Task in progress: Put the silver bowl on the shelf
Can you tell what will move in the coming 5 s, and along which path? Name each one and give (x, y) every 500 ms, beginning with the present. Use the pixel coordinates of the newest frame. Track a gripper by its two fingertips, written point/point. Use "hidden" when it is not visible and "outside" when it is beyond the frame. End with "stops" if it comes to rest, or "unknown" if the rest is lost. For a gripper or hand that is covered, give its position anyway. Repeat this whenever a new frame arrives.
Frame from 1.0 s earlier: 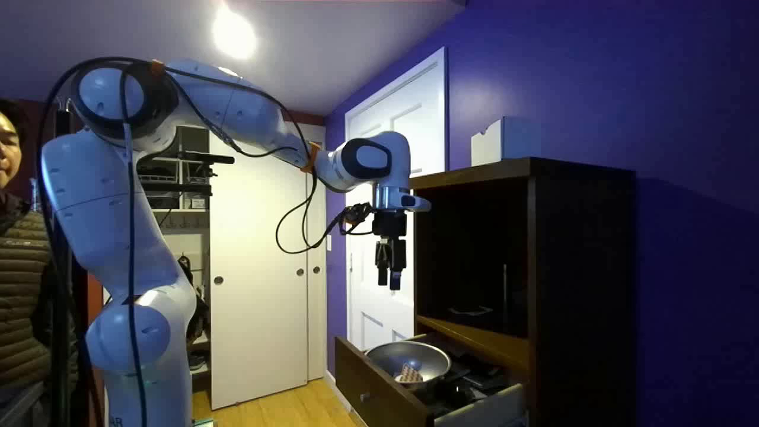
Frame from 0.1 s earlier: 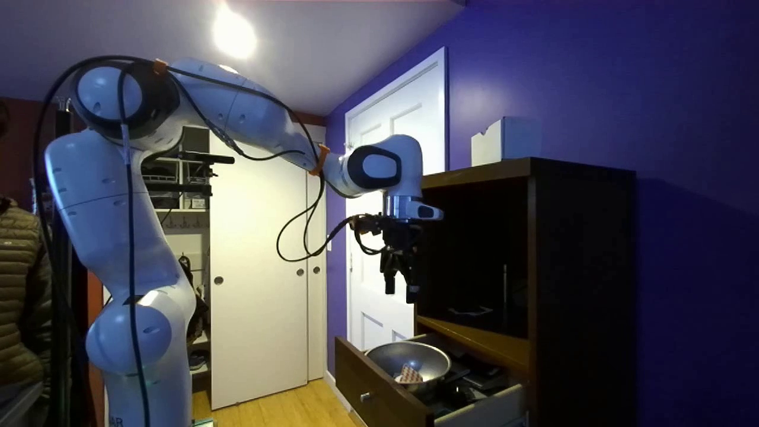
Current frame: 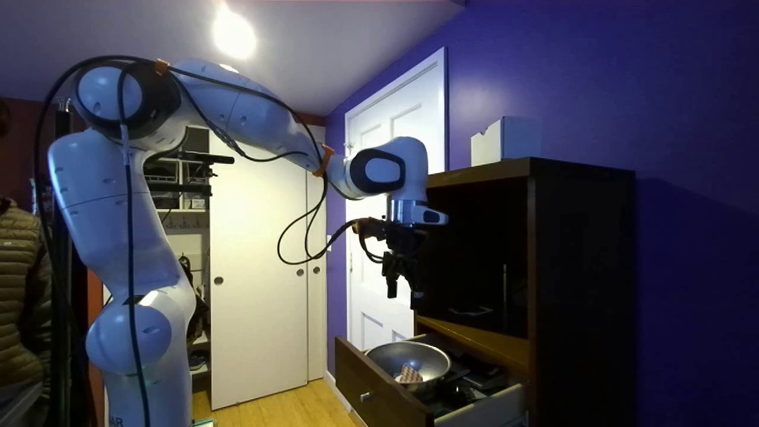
silver bowl: (407, 365) (407, 365) (407, 365) (407, 365) (407, 365) (407, 365) (406, 363) (406, 359) (410, 349) (412, 329) (411, 304)
gripper: (415, 309)/(394, 299) (423, 346)/(396, 326) (431, 368)/(406, 346) (427, 398)/(404, 368) (422, 397)/(401, 367) (410, 394)/(398, 377) (411, 392)/(407, 387) (417, 386)/(415, 383) (420, 375)/(419, 372) (422, 366)/(421, 362) (417, 322)/(416, 319)

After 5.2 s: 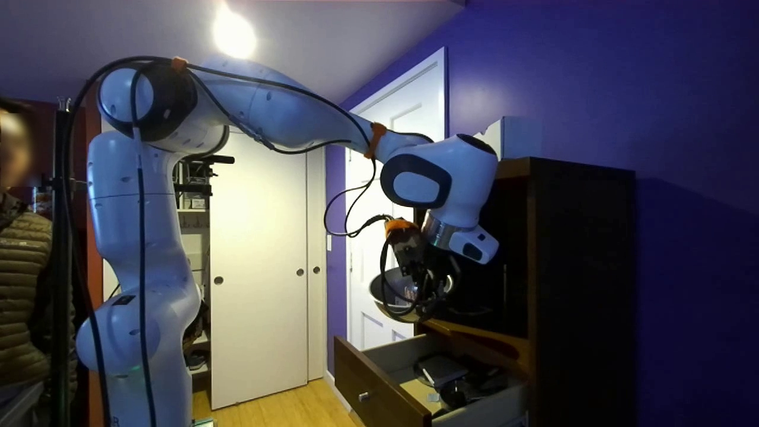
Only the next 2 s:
silver bowl: (410, 294) (433, 294) (466, 288) (473, 296) (476, 305)
gripper: (420, 316)/(419, 313) (435, 319)/(435, 316) (458, 312)/(459, 309) (459, 313)/(459, 310) (457, 313)/(460, 297)

